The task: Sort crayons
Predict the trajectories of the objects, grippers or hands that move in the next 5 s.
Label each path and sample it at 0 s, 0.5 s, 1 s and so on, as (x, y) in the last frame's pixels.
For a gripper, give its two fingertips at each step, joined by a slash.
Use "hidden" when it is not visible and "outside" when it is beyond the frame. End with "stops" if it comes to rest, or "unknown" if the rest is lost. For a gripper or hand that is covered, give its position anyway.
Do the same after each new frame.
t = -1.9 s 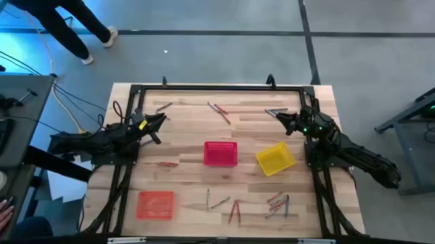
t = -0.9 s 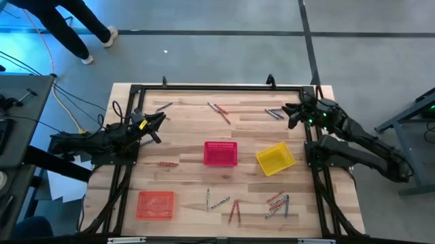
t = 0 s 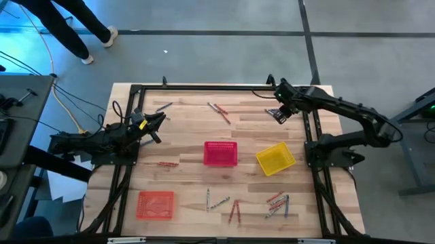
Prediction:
robot's right gripper: (285, 110)/(289, 106) (286, 110)/(290, 106) (283, 113)/(285, 109) (283, 113)/(285, 109) (280, 110)/(282, 106) (281, 110)/(283, 106) (278, 112)/(280, 108) (276, 111)/(278, 109) (278, 109)/(278, 109) (280, 107)/(280, 107) (274, 124)/(274, 124)

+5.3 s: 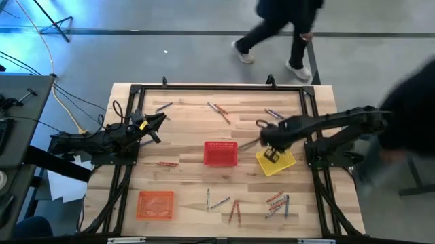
robot's left gripper: (165, 114)/(166, 115) (163, 111)/(164, 113) (163, 111)/(164, 113) (163, 111)/(164, 113) (163, 111)/(164, 113) (163, 112)/(165, 113) (169, 117)/(171, 119) (167, 117)/(168, 119) (170, 149)/(170, 151) (173, 159)/(174, 161) (175, 160)/(176, 163)
robot's right gripper: (277, 148)/(277, 148) (276, 158)/(276, 158) (276, 159)/(277, 158) (276, 161)/(278, 158) (270, 147)/(272, 144) (244, 115)/(247, 112) (248, 116)/(250, 113) (256, 118)/(258, 115) (260, 120)/(262, 116) stops

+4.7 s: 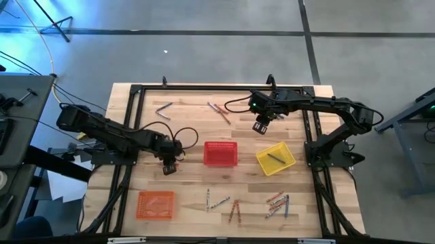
robot's left gripper: (175, 159)/(175, 162) (178, 157)/(179, 159) (175, 165)/(175, 170) (168, 167)/(169, 173) (167, 166)/(167, 172) (171, 163)/(172, 169) (159, 152)/(161, 157) (159, 155)/(163, 159) (158, 157)/(162, 160) (157, 160)/(161, 164) (160, 162)/(160, 163)

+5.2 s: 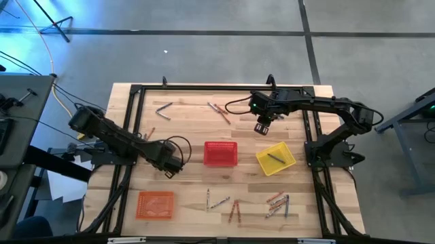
robot's left gripper: (161, 162)/(161, 162) (184, 181)/(184, 181) (160, 202)/(160, 202) (153, 206)/(154, 207) (155, 197)/(156, 201) (163, 156)/(166, 160) (163, 127)/(166, 131) (159, 117)/(163, 120) (156, 110)/(159, 113) (164, 107)/(164, 111) (163, 108)/(164, 112)

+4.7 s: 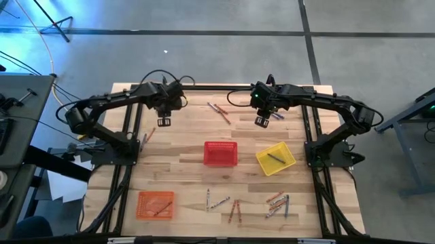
gray crayon: hidden hidden hidden hidden hidden (164, 117) (167, 117) (181, 120) (204, 135) hidden hidden
robot's left gripper: (167, 107)/(167, 111) (163, 111)/(163, 114) (162, 114)/(162, 116) (162, 114)/(162, 116) (164, 114)/(164, 116) (163, 118)/(163, 120) (167, 117)/(167, 117) (182, 116)/(182, 116) (211, 135)/(211, 135) (222, 151)/(222, 151) (223, 152)/(223, 152)
robot's right gripper: (259, 112)/(261, 109) (260, 112)/(261, 109) (260, 113)/(262, 109) (260, 113)/(262, 109) (260, 113)/(262, 109) (261, 113)/(262, 109) (261, 113)/(263, 110) (262, 114)/(263, 110) (261, 113)/(262, 109) (257, 110)/(258, 107) (248, 104)/(250, 100)

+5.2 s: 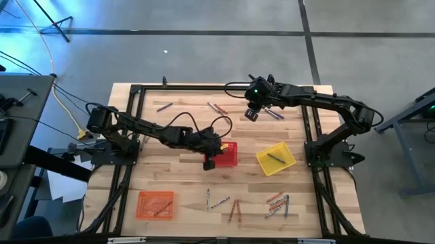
robot's left gripper: (223, 151)/(223, 153) (223, 148)/(223, 152) (223, 142)/(224, 146) stops
robot's right gripper: (248, 104)/(250, 100) (258, 104)/(260, 101) (272, 103)/(274, 101) (280, 108)/(283, 106) (283, 114)/(285, 112) (280, 116)/(284, 113) (283, 118)/(286, 115) (280, 117)/(283, 113) (281, 120)/(284, 117) (281, 117)/(282, 117) (283, 115)/(283, 115)

